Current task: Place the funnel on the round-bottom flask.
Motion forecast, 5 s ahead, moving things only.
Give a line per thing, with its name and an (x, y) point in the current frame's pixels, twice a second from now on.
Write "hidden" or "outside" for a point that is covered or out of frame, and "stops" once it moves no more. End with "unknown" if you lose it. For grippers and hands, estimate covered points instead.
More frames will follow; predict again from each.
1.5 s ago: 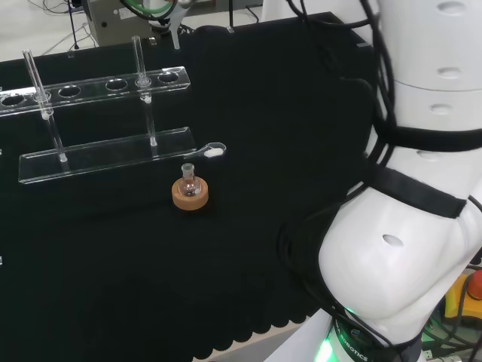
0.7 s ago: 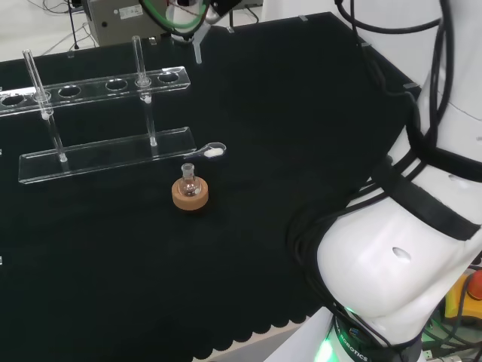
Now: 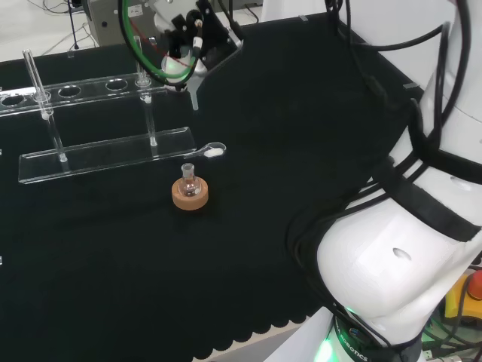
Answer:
translucent plastic funnel: (191, 81) (190, 98) (190, 115) (191, 126) (194, 130) (190, 133) (184, 136) (184, 137) (175, 144) (176, 140) (178, 135)
robot's hand: (178, 69) (181, 96) (181, 112) (180, 117) (182, 119) (177, 123) (171, 126) (171, 127) (162, 134) (168, 130) (159, 123)

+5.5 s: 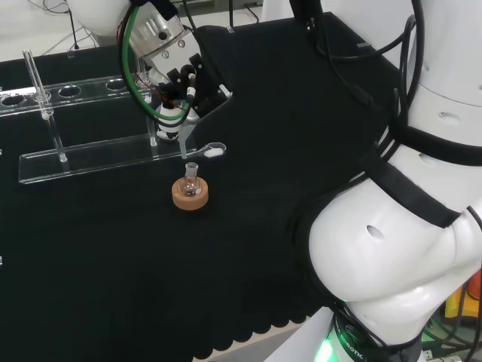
translucent plastic funnel: (180, 131) (186, 132) (184, 135) (192, 138) (194, 139) (193, 138) (189, 139) (190, 140) (193, 143) (190, 146) (187, 149)
robot's hand: (168, 120) (174, 121) (172, 125) (181, 127) (183, 129) (184, 128) (176, 128) (178, 132) (181, 132) (176, 138) (176, 139)

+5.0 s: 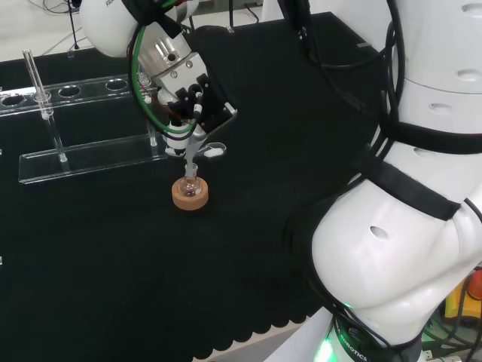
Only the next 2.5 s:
robot's hand: (176, 139) (176, 141) (173, 143) (163, 134) (162, 127) (175, 102)

